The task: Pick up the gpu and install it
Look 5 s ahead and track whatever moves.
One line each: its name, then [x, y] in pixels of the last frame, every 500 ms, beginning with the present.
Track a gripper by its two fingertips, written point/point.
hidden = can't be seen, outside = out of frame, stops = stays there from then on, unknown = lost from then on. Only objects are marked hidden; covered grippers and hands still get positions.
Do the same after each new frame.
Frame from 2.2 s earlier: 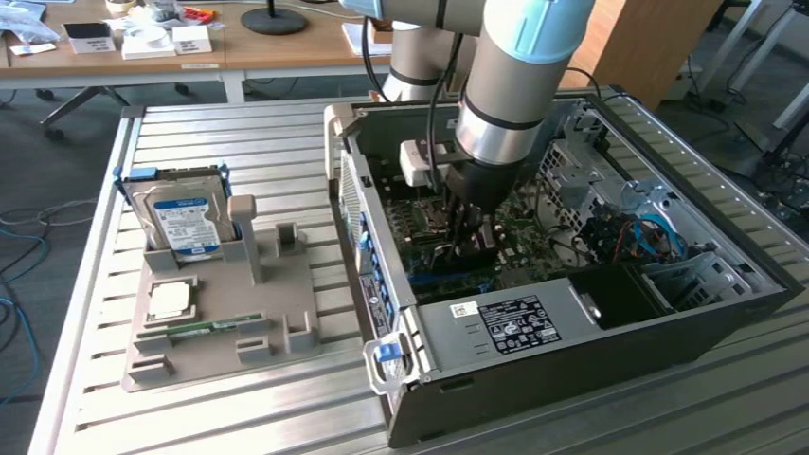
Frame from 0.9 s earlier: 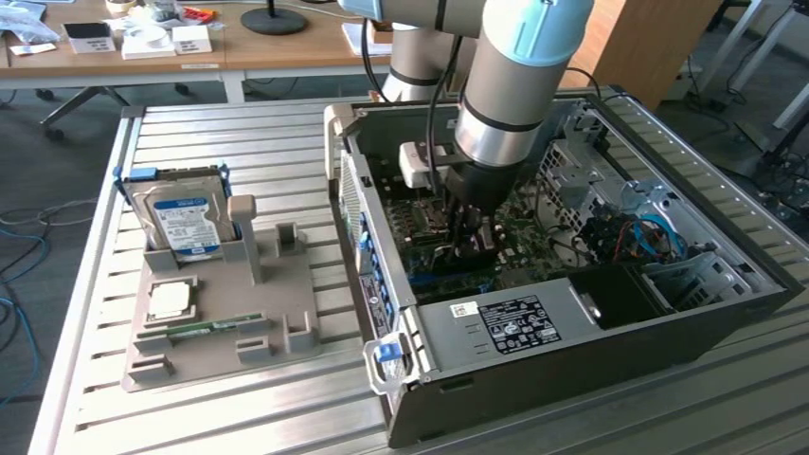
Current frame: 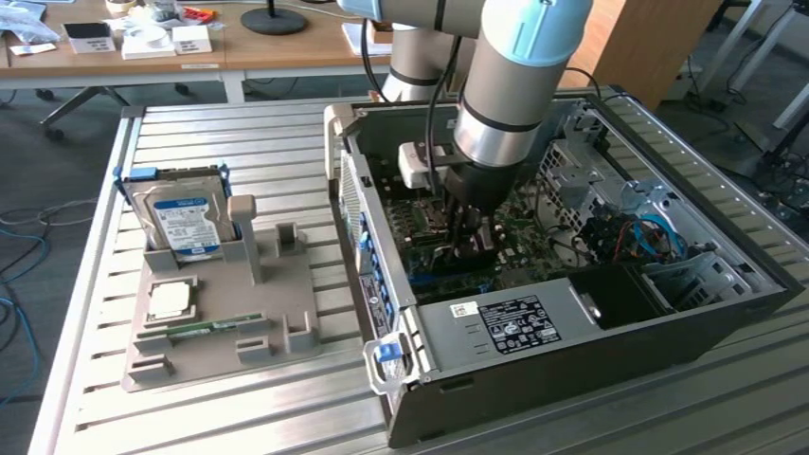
gripper: [451, 251]/[454, 262] [450, 252]/[454, 262] [450, 252]/[454, 262] [449, 249]/[455, 265] [449, 244]/[457, 266] [451, 237]/[459, 260] [453, 229]/[462, 251] [457, 212]/[467, 235] stops

